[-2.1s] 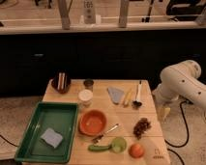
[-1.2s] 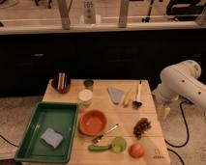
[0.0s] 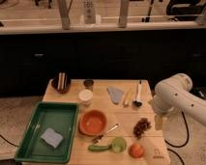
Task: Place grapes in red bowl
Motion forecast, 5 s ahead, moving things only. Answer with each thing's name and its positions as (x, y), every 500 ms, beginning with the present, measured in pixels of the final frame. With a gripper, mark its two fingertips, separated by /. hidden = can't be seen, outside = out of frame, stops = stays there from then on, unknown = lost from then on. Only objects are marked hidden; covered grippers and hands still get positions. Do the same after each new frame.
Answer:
bunch of dark red grapes: (142, 128) (142, 128) (142, 128) (142, 128) (142, 128) (142, 128) (142, 128) (142, 128) (142, 129) (144, 131) (143, 133)
robot's right gripper: (158, 130)/(150, 107) (157, 133)/(147, 111) (156, 135)/(145, 113) (156, 137)/(143, 116) (155, 139)/(141, 118) (153, 140)/(139, 119) (153, 141)/(139, 120) (152, 141)/(139, 121) (150, 139)/(141, 123) (150, 137)/(143, 126) (148, 131)/(147, 130)

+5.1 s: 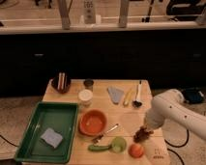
bunch of dark red grapes: (143, 133) (135, 131) (127, 129) (120, 128) (114, 127) (107, 128) (103, 128) (100, 129) stops
robot's right gripper: (147, 131)/(146, 129) (142, 129)/(141, 127) (132, 127)/(131, 126) (123, 127)/(122, 126) (115, 126)/(114, 125) (108, 126)/(107, 125) (102, 126)/(100, 125) (101, 126)/(99, 125) (99, 125)/(98, 124) stops

